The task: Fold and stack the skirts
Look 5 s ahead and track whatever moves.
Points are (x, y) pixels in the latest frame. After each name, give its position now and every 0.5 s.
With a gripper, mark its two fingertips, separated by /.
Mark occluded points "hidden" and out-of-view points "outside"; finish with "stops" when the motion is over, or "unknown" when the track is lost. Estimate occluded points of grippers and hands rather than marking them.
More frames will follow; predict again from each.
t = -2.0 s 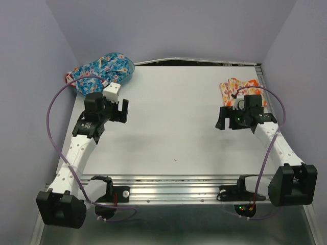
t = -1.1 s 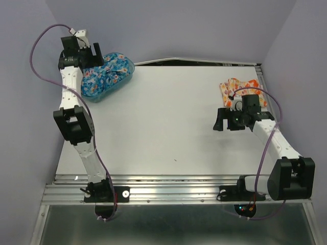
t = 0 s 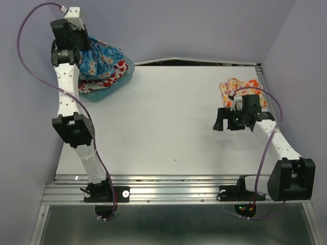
blue floral skirt: (97, 59) (115, 66) (154, 128) (155, 128) (155, 128) (155, 128) (155, 128) (155, 127) (156, 127) (157, 126) (158, 117)
robot's left gripper: (91, 40)/(91, 40) (111, 27)/(111, 27) (152, 104)/(152, 104) (146, 95)/(150, 96) (146, 95)/(152, 102) (165, 110)/(164, 118) (170, 122)/(169, 124) (171, 115)/(171, 115) (168, 105)/(168, 105) (169, 103)/(169, 103) (165, 81)/(165, 81)
robot's right gripper: (213, 128)/(227, 127) (213, 128)/(227, 127) (211, 130)/(224, 128) (211, 132)/(219, 130) (205, 130)/(211, 130) (200, 135)/(208, 134) (201, 136)/(211, 136) (201, 136)/(212, 135) (195, 134)/(202, 131) (187, 134)/(196, 127) (189, 133)/(198, 127)

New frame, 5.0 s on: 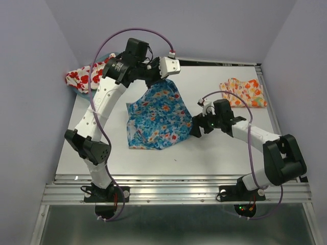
blue floral skirt: (158, 117) (159, 111) (159, 112) (160, 114) (165, 107) (171, 87) (173, 63) (173, 102) (172, 121) (171, 129) (171, 129)
robot's left gripper: (165, 80)/(165, 80) (161, 73)/(161, 73) (161, 77)/(161, 77) (163, 78)/(163, 78) (151, 74)/(151, 74) (139, 62)/(139, 62) (138, 42)/(138, 42) (140, 103)/(140, 103) (133, 128)/(134, 137) (132, 109)/(137, 116) (146, 124)/(151, 131)
robot's right gripper: (189, 133)/(199, 127) (189, 131)/(198, 121) (192, 122)/(198, 110) (191, 130)/(196, 116) (199, 115)/(199, 115) (212, 67)/(212, 67) (217, 41)/(217, 41) (209, 113)/(209, 113) (208, 139)/(209, 122) (200, 128)/(204, 118) (202, 135)/(207, 128)

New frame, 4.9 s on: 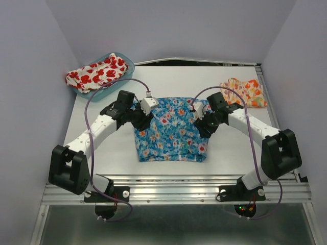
blue floral skirt: (171, 129) (170, 129) (169, 129) (169, 129) (169, 129) (168, 127) (162, 120) (156, 115) (153, 114) (153, 113) (152, 110)
robot's left gripper: (145, 120)/(150, 126) (143, 138)/(147, 144) (129, 138)/(134, 144) (139, 130)/(143, 141) (149, 145)/(148, 158) (143, 144)/(143, 144) (127, 101)/(127, 101) (120, 121)/(120, 121) (115, 121)/(115, 121) (116, 121)/(116, 121) (108, 108)/(108, 108)
robot's right gripper: (201, 136)/(205, 129) (205, 136)/(210, 132) (206, 135)/(210, 131) (205, 135)/(211, 130) (207, 144)/(215, 137) (206, 146)/(214, 139) (205, 144)/(213, 137) (193, 142)/(198, 135) (164, 158)/(163, 148) (162, 156)/(161, 149) (177, 123)/(177, 123)

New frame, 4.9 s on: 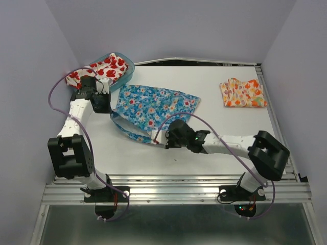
blue floral skirt: (153, 111) (149, 105) (158, 86) (165, 60) (167, 78) (167, 106) (167, 123) (166, 126) (166, 133) (166, 137) (165, 140)
robot's left gripper: (111, 112)/(111, 112) (100, 91)/(100, 91) (112, 61)/(112, 61) (120, 39)/(120, 39) (132, 125)/(132, 125) (124, 127)/(130, 139) (132, 127)/(134, 129) (133, 127)/(134, 128) (131, 101)/(137, 105) (129, 113)/(135, 119) (130, 105)/(136, 109)
robot's right gripper: (169, 138)/(169, 138) (188, 93)/(188, 93) (201, 58)/(201, 58) (210, 39)/(210, 39) (203, 128)/(203, 128) (199, 152)/(199, 134) (192, 135)/(195, 127) (193, 142)/(195, 135) (171, 152)/(173, 144) (188, 137)/(191, 129) (185, 138)/(187, 132)

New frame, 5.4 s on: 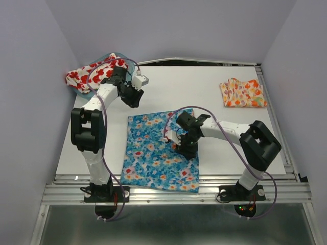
blue floral skirt: (161, 151) (161, 151) (161, 151) (161, 151) (162, 150) (165, 143) (164, 115) (162, 115) (159, 123) (159, 127) (159, 129)
robot's left gripper: (134, 102)/(138, 106) (131, 107)/(135, 111) (128, 108)/(132, 113) (127, 114)/(131, 118) (131, 115)/(133, 118) (134, 111)/(134, 111) (134, 85)/(134, 85) (130, 90)/(130, 90) (127, 117)/(127, 117) (125, 128)/(126, 132) (124, 139)/(125, 147)
robot's right gripper: (187, 160)/(187, 152) (189, 105)/(192, 97) (187, 112)/(189, 105) (188, 113)/(189, 110) (189, 111)/(189, 111) (190, 103)/(190, 103) (196, 78)/(196, 78) (195, 95)/(195, 95) (193, 112)/(193, 112) (190, 133)/(190, 132) (188, 146)/(188, 134)

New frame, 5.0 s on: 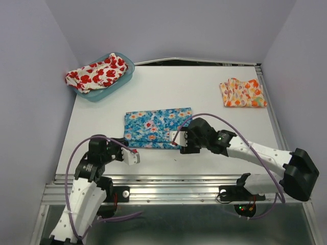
blue floral skirt: (159, 129) (159, 127) (161, 123) (163, 121) (163, 121) (166, 122) (169, 122) (170, 123) (171, 124) stops
robot's left gripper: (124, 139)/(125, 147) (127, 127)/(131, 134) (137, 130)/(139, 136) (152, 127)/(155, 133) (153, 136)/(153, 136) (166, 135)/(166, 135) (171, 138)/(171, 138) (173, 138)/(173, 138) (177, 141)/(177, 141) (181, 136)/(181, 136) (181, 139)/(183, 141)
robot's right gripper: (187, 147)/(187, 134) (187, 148)/(187, 145) (189, 120)/(189, 114) (194, 119)/(199, 112) (188, 137)/(193, 136) (187, 124)/(189, 124) (189, 131)/(194, 133) (186, 133)/(186, 133) (186, 133)/(186, 133) (188, 133)/(188, 133) (187, 133)/(191, 135)

